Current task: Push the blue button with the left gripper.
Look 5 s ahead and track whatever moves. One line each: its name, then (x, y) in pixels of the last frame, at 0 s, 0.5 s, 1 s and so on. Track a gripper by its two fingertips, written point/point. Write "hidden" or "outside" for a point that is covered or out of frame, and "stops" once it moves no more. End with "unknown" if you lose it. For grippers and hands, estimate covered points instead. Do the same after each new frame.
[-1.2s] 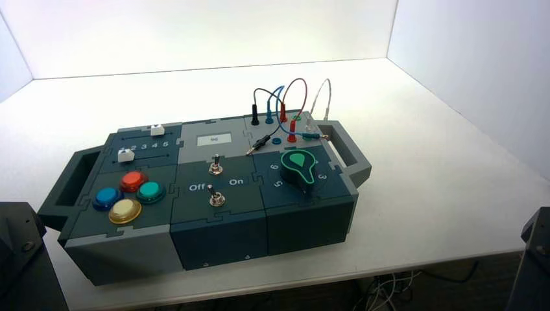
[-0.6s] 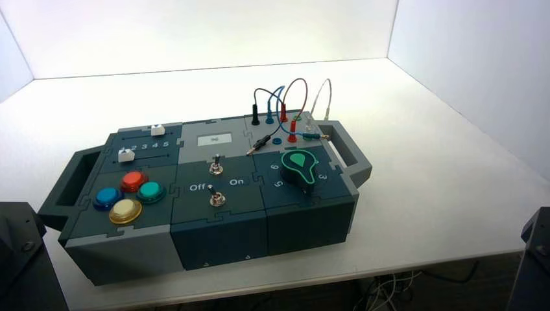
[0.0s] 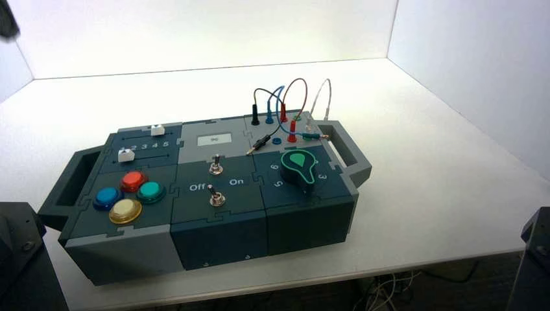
grey control box with handles: (209, 191) (209, 191) (209, 191) (209, 191) (210, 191) (211, 191) (211, 191) (212, 190) (215, 185) (218, 180) (221, 173)
blue round button: (107, 198) (107, 198) (107, 198) (108, 198) (108, 198) (109, 198) (110, 198) (111, 196) (114, 188) (117, 179) (121, 165)
robot's left gripper: outside (12, 78)/(12, 78) (34, 101)/(34, 101) (59, 120)/(59, 120) (79, 140)/(79, 140) (71, 152)/(71, 152) (82, 161)/(82, 161) (90, 163)/(90, 163) (93, 163)/(93, 163) (104, 153)/(104, 153) (124, 133)/(124, 133)

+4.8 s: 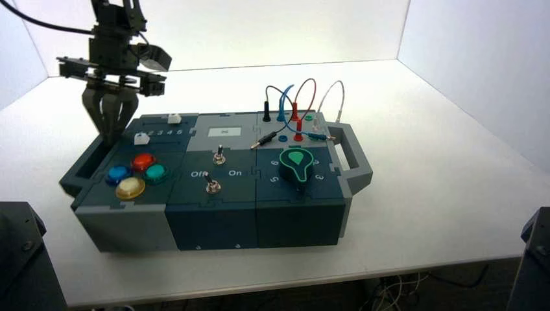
grey control box with handles: (220, 177) (223, 167) stops
blue round button: (119, 174) (125, 150) (127, 140) stops
robot's left gripper: (114, 144)/(114, 144) (138, 114)/(138, 114) (138, 103)/(138, 103) (116, 95)/(116, 95) (136, 87)/(136, 87) (132, 117)/(132, 117) (134, 131)/(135, 131) (124, 129)/(124, 129) (124, 134)/(124, 134) (127, 137)/(127, 137) (118, 76)/(118, 76)

